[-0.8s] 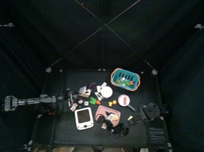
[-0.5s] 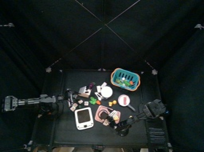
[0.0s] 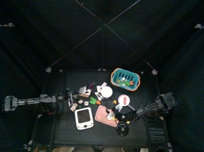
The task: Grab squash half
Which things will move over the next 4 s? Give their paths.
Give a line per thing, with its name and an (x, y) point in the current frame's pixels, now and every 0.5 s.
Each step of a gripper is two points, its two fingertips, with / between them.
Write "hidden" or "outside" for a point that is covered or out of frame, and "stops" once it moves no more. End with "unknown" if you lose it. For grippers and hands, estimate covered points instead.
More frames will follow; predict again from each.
yellow squash half: (115, 118) (115, 118) (115, 118) (115, 118) (115, 118) (115, 118) (114, 117) (113, 116) (111, 115)
robot's right gripper: (106, 111)/(111, 106) (106, 116)/(112, 113) (105, 119)/(111, 118) (104, 119)/(110, 118) (104, 119)/(112, 119) (105, 119)/(112, 119) (104, 118)/(111, 118) (105, 117)/(111, 117) (105, 117)/(110, 117)

